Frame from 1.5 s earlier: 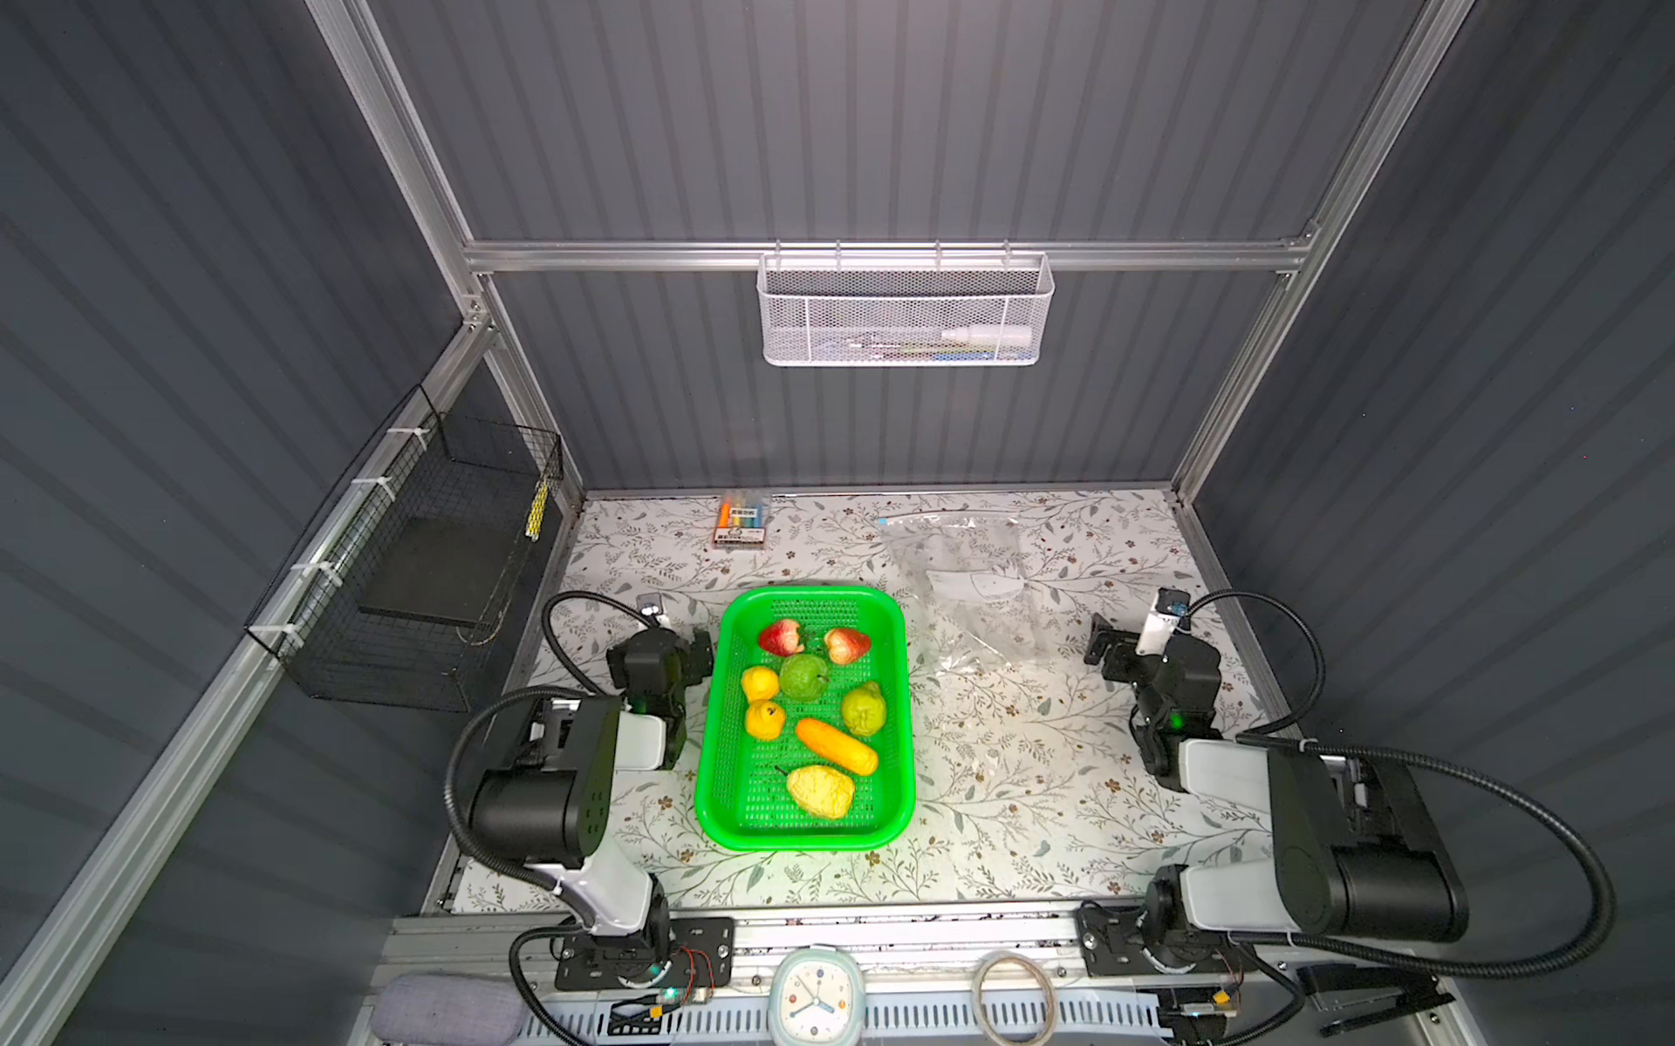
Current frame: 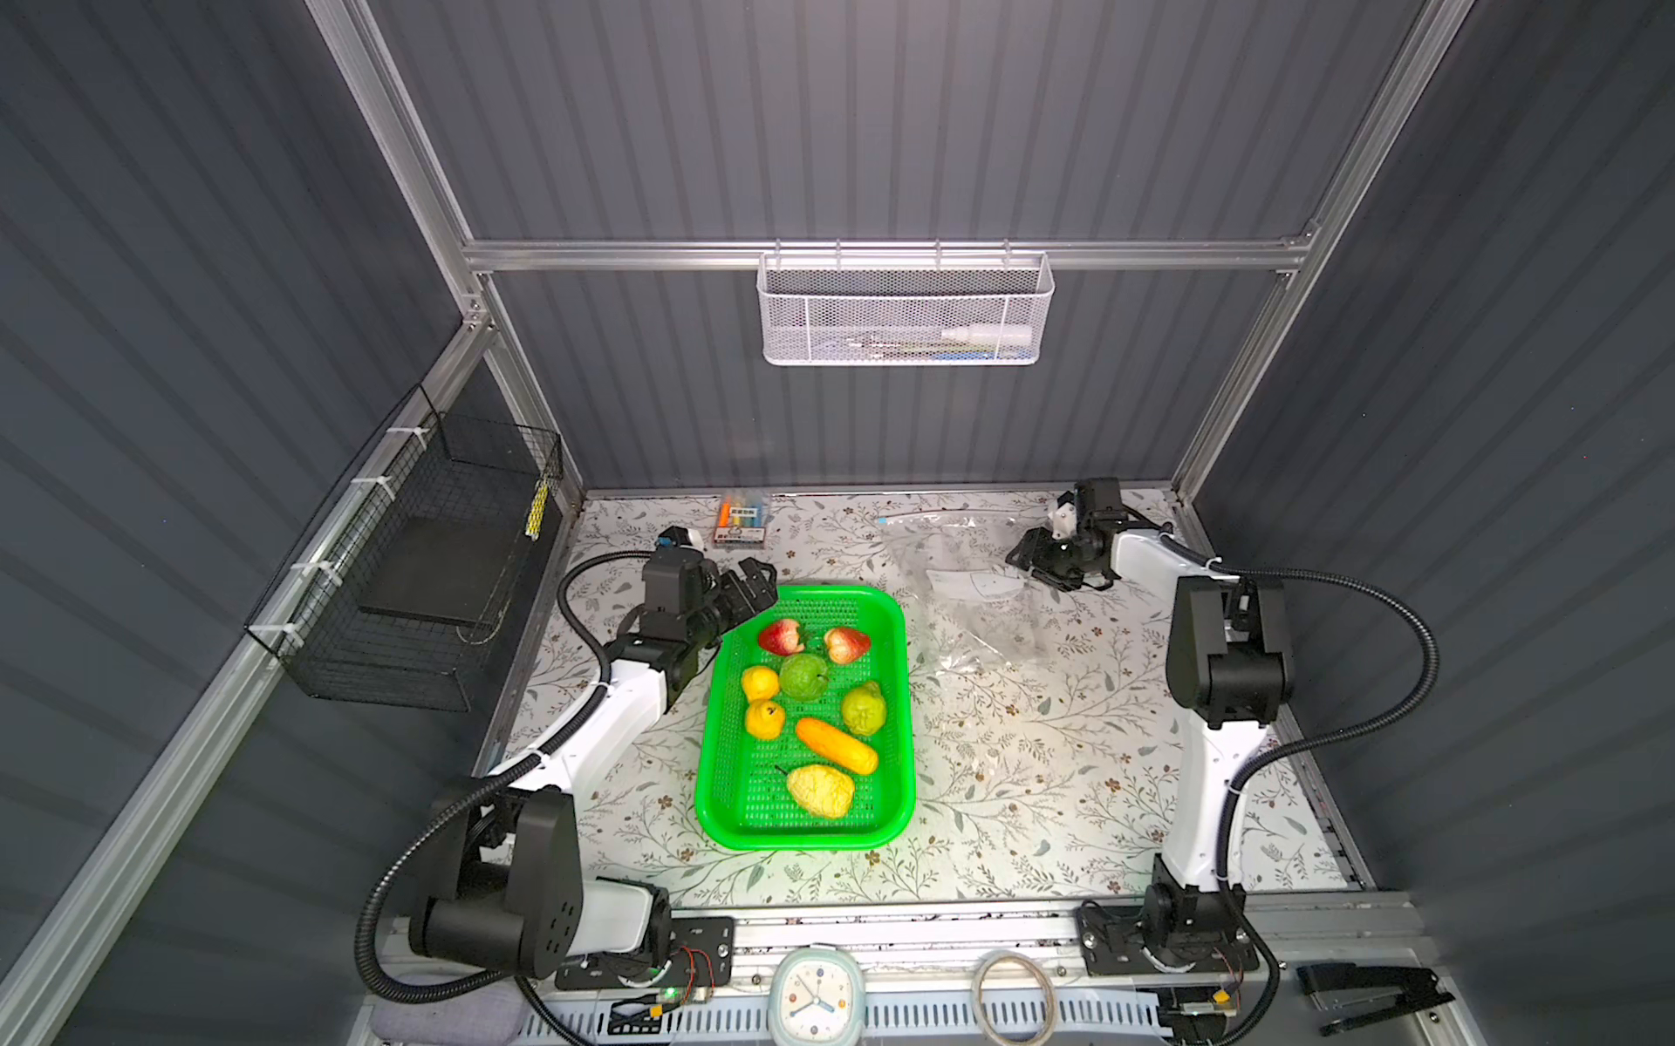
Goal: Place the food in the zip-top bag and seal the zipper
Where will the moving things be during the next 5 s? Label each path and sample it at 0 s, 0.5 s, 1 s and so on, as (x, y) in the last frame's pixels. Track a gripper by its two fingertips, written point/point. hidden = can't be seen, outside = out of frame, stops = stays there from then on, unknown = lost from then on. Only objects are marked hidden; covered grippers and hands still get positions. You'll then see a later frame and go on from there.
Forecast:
clear zip-top bag: (971, 591) (986, 594) (1025, 612) (1025, 635) (1031, 635) (1031, 635) (1031, 635) (1021, 603) (1058, 534) (1041, 553) (1008, 559)
robot's left gripper: (723, 599)/(772, 571) (726, 586)/(775, 558) (789, 577)/(838, 557) (852, 586)/(904, 574) (857, 580)/(910, 568) (856, 585)/(909, 573) (858, 587)/(911, 575) (858, 587)/(911, 575) (885, 567)/(937, 557) (970, 586)/(1010, 596) (982, 611)/(1019, 631)
robot's right gripper: (1010, 556)/(1034, 568) (1033, 564)/(1033, 564) (1101, 617)/(1102, 617) (1072, 571)/(1113, 588) (1077, 538)/(1118, 539) (1082, 564)/(1122, 561) (1080, 582)/(1108, 579) (1096, 574)/(1097, 574) (1163, 508)/(1163, 508) (1066, 556)/(1066, 557) (1049, 559)/(1050, 559)

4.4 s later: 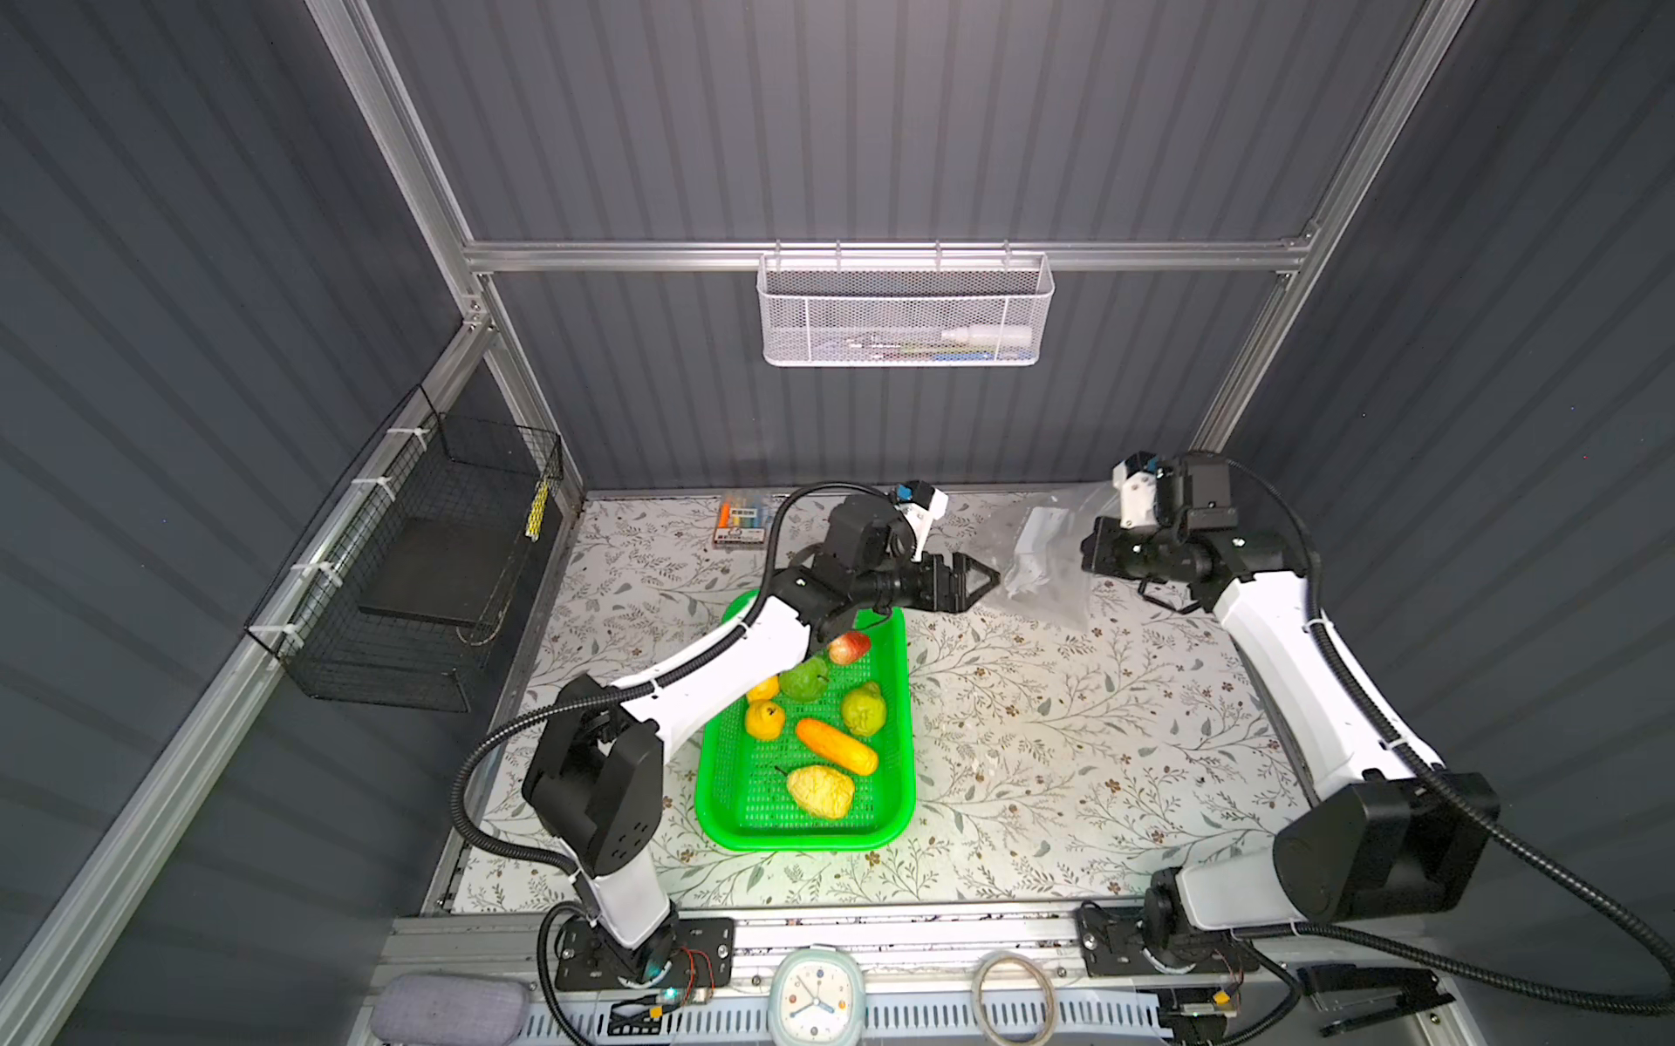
clear zip-top bag: (1047, 552) (1006, 559) (1018, 557) (1018, 557) (1018, 557) (1018, 557) (1012, 555) (994, 552) (984, 563) stops
robot's left gripper: (958, 577)/(1002, 583) (980, 616)/(1014, 635) (997, 590)/(1034, 613) (997, 582)/(1038, 605) (1001, 584)/(1032, 601) (1031, 599)/(1033, 600) (1029, 601)/(1030, 602) (1016, 593)/(1018, 593) (1009, 615)/(1010, 615) stops
robot's right gripper: (1080, 546)/(1080, 546) (1049, 559)/(1050, 559) (1039, 562)/(1040, 562) (1037, 564)/(1038, 565) (1036, 565)/(1037, 565) (1034, 565)/(1035, 566) (1023, 555)/(1048, 571) (1071, 560)/(1118, 581) (1047, 620)/(1072, 639) (1031, 593)/(1042, 611) (1034, 586)/(1047, 604)

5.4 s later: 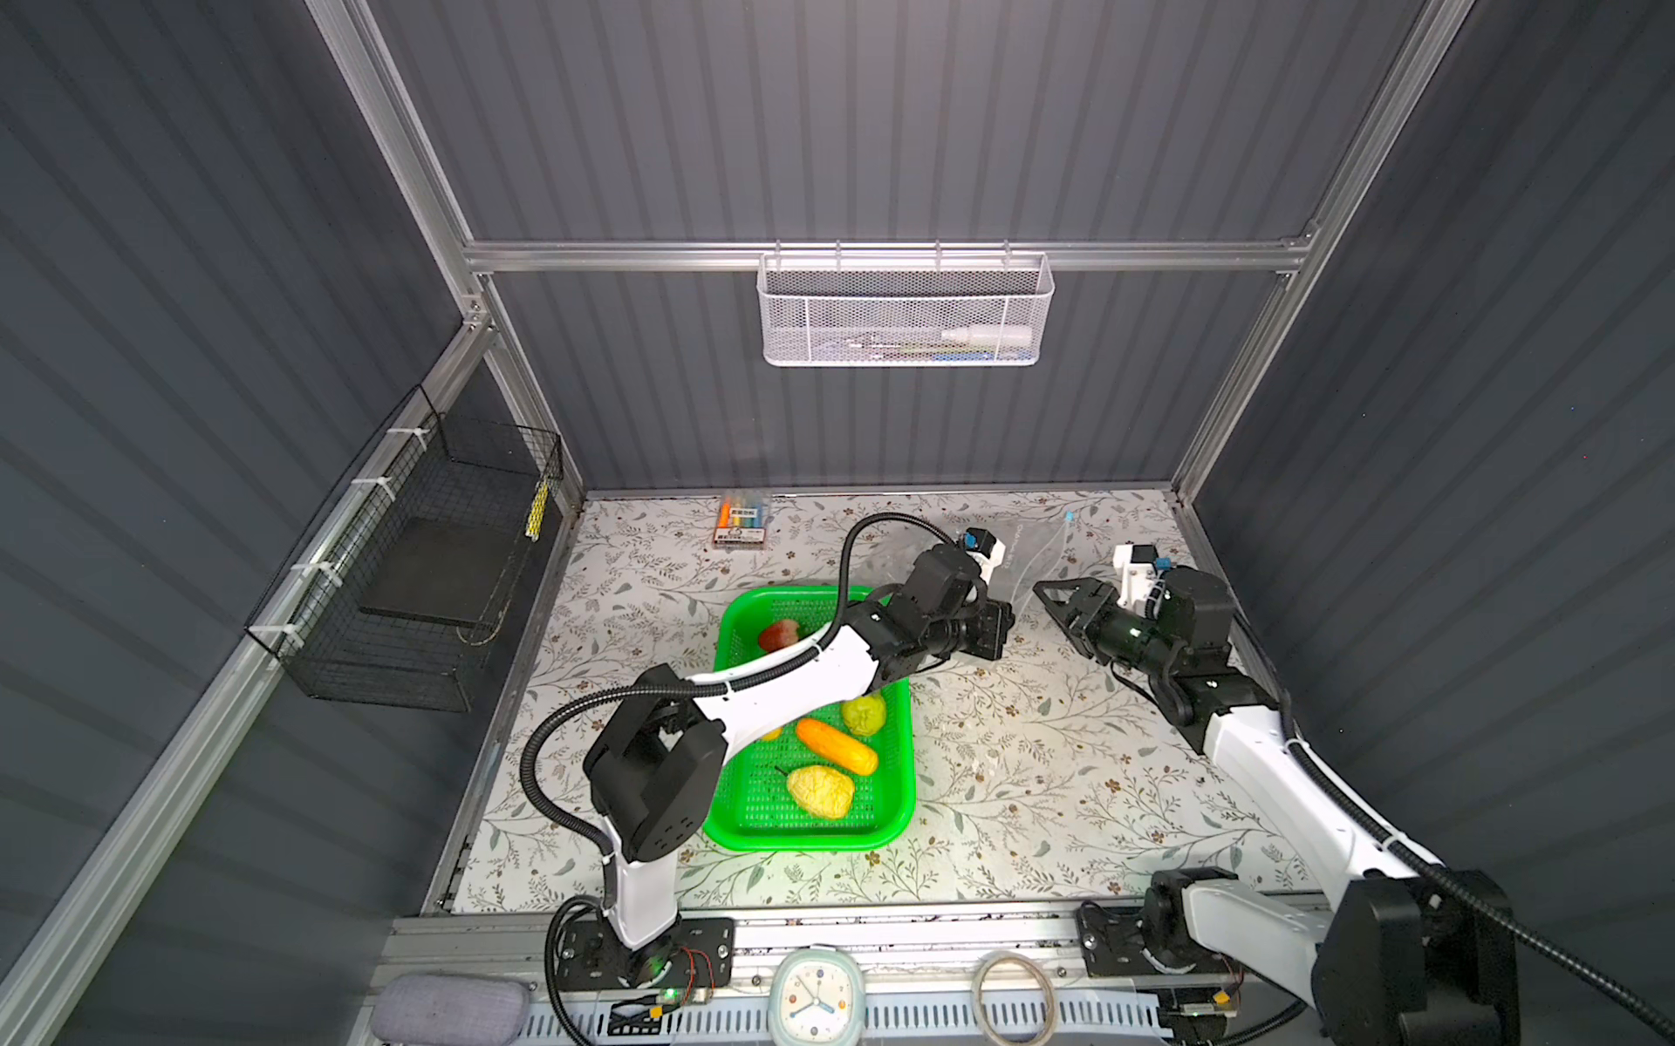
clear zip-top bag: (976, 573) (978, 574) (991, 592) (1041, 578) (1100, 550) (1076, 600) (1057, 626) stops
robot's left gripper: (1013, 620)/(1014, 621) (1011, 624)/(1012, 624) (1018, 589)/(1037, 595) (1032, 598)/(1033, 599) (1068, 559)/(1069, 560) (994, 619)/(995, 619) (946, 625)/(948, 625) (920, 626)/(961, 627) (860, 614)/(914, 616) (835, 681)/(884, 686) (835, 707)/(882, 714)
robot's right gripper: (1037, 587)/(1047, 602) (1034, 601)/(1036, 604) (1042, 603)/(1042, 603) (1055, 604)/(1055, 604) (1160, 550)/(1160, 550) (1040, 578)/(1041, 578) (1029, 589)/(1029, 589) (1011, 590)/(1011, 591) stops

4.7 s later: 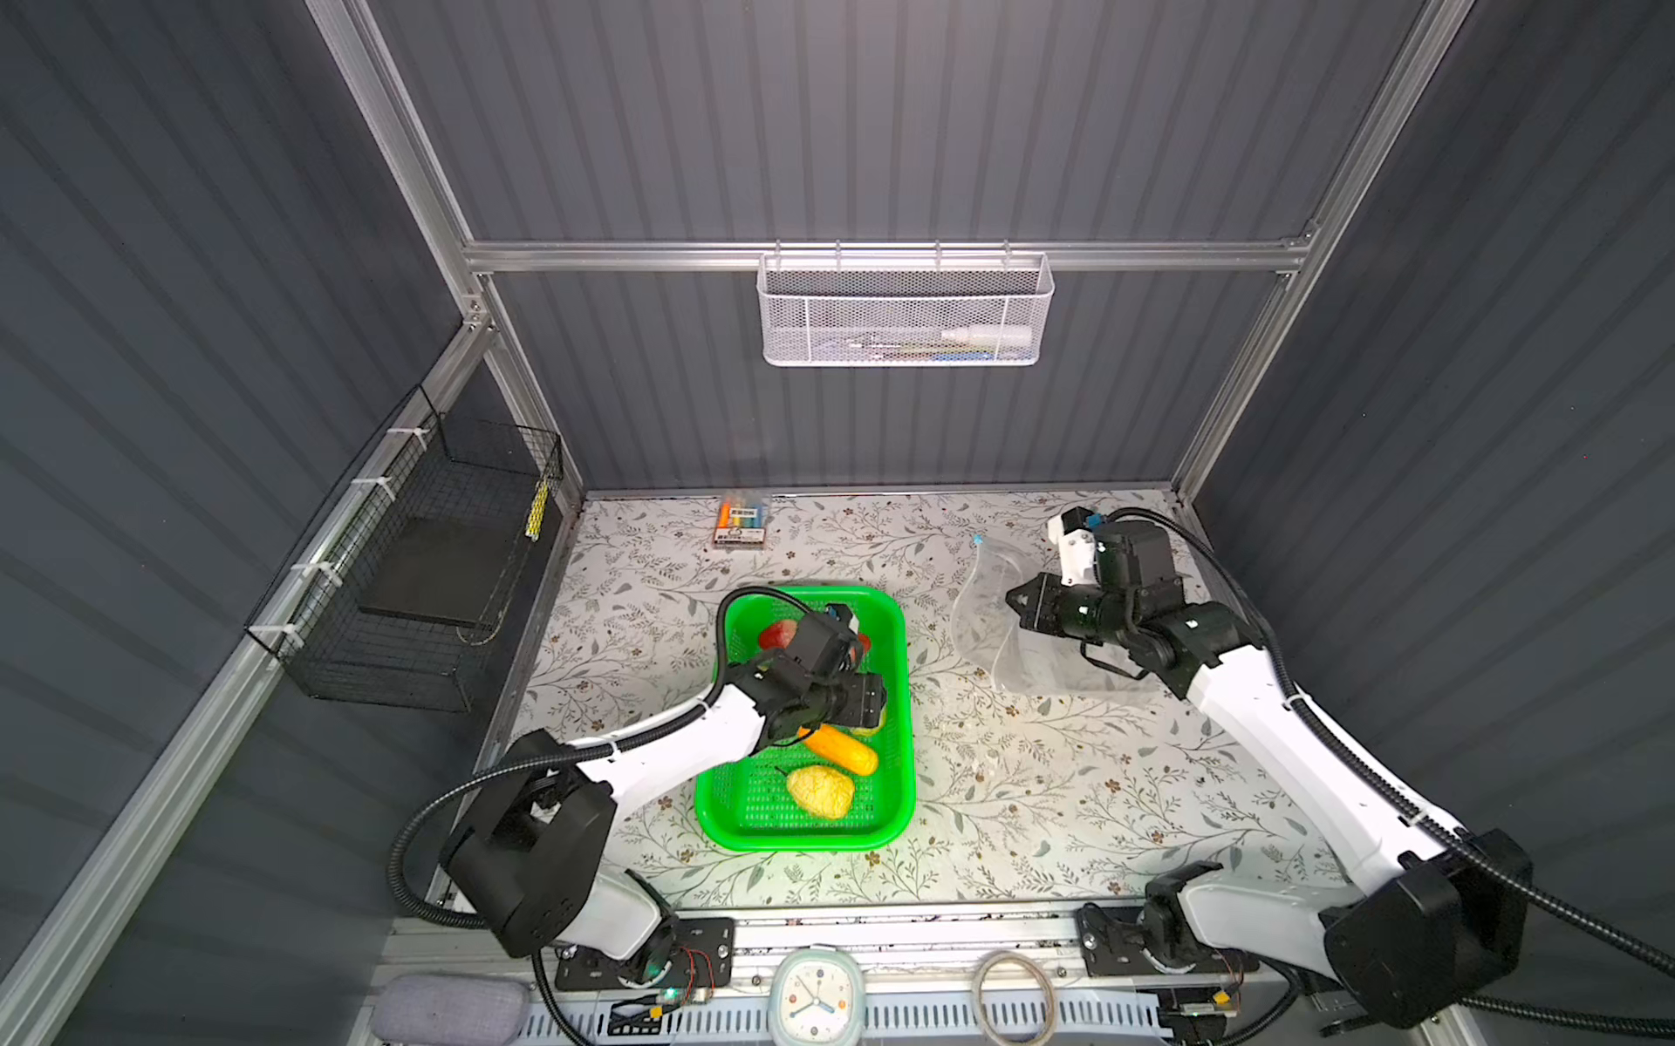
yellow-green pear: (864, 709) hidden hidden hidden (901, 642) (966, 635) (969, 634) (996, 647) (1038, 666) (1061, 671) (1065, 672)
robot's left gripper: (836, 693)/(884, 699) (835, 710)/(880, 717) (836, 705)/(882, 713) (841, 696)/(877, 703) (880, 639)/(915, 646) (946, 636)/(978, 644) (947, 638)/(980, 643) (941, 639)/(988, 643) (934, 618)/(984, 622) (855, 617)/(916, 622) (798, 714)/(860, 717)

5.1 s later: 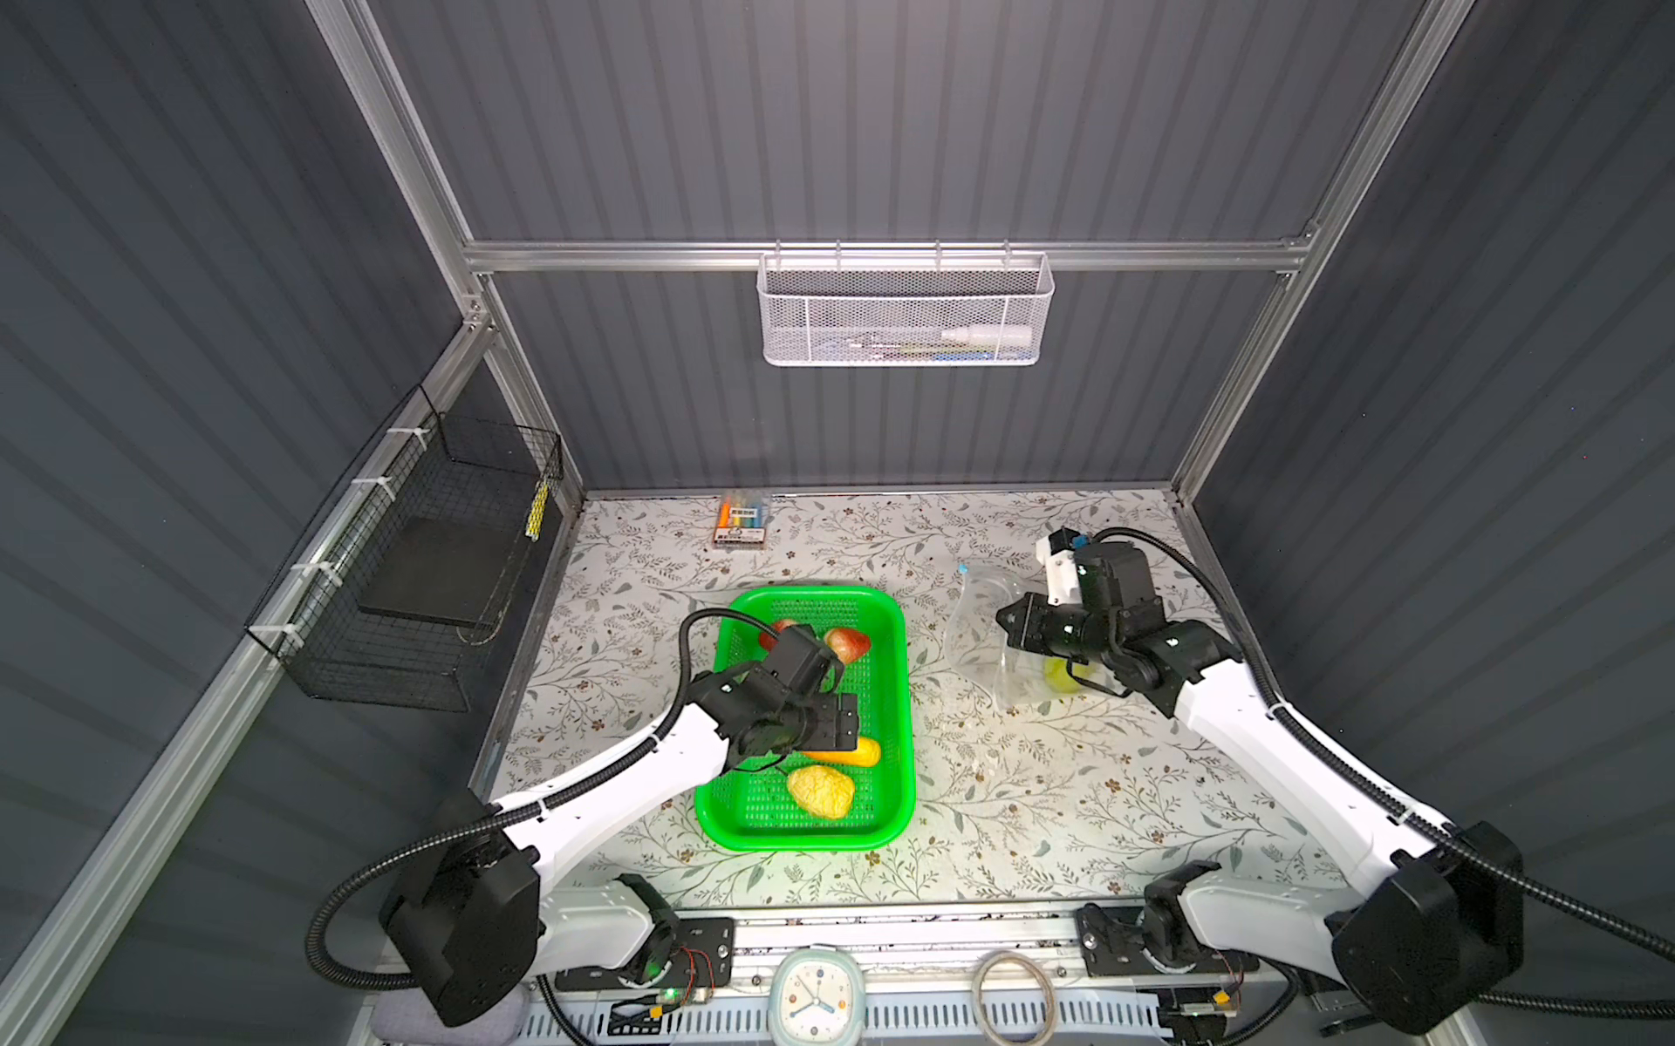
long orange fruit: (837, 748) (846, 750) (854, 749) (856, 747) (852, 741) (852, 714) (882, 651) (948, 625) (968, 621) (966, 623) (985, 645)
robot's left gripper: (794, 725)/(856, 725) (806, 738)/(866, 735) (832, 721)/(889, 719) (837, 744)/(885, 747) (846, 744)/(869, 745) (840, 717)/(863, 718) (857, 658)/(882, 659) (953, 620)/(974, 626) (955, 633)/(975, 638) (953, 627)/(975, 630) (937, 632)/(981, 637)

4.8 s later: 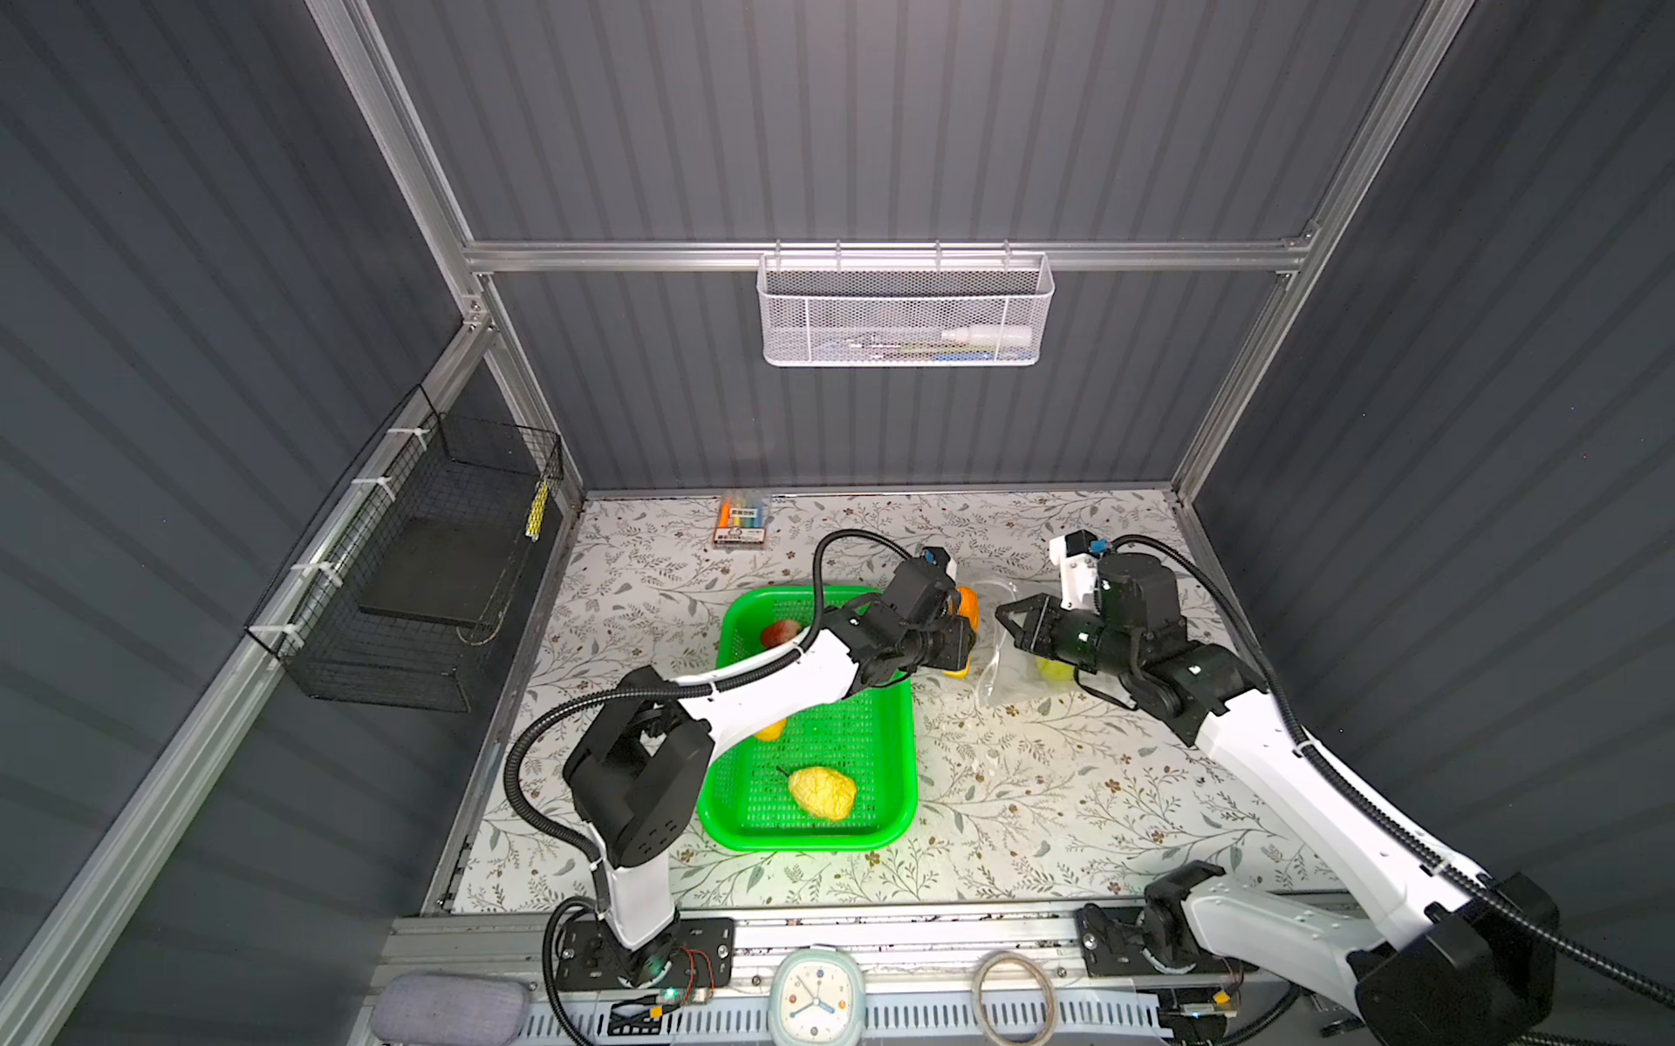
yellow-green pear: (1055, 664) (1068, 666) (1070, 667) (1073, 667) (1084, 667) stops
long orange fruit: (960, 633) (1022, 663) (1034, 669) stops
round green fruit: hidden hidden (803, 680) (803, 680) hidden hidden hidden (806, 683) (808, 683) (836, 662) (904, 632)
robot's left gripper: (944, 634)/(973, 638) (936, 619)/(985, 625) (885, 594)/(949, 598) (771, 617)/(841, 612) (741, 664)/(811, 658) (763, 676)/(824, 680) (782, 667)/(836, 671) (795, 675)/(838, 678) (805, 675)/(841, 677) (814, 659)/(850, 660) (889, 619)/(922, 618)

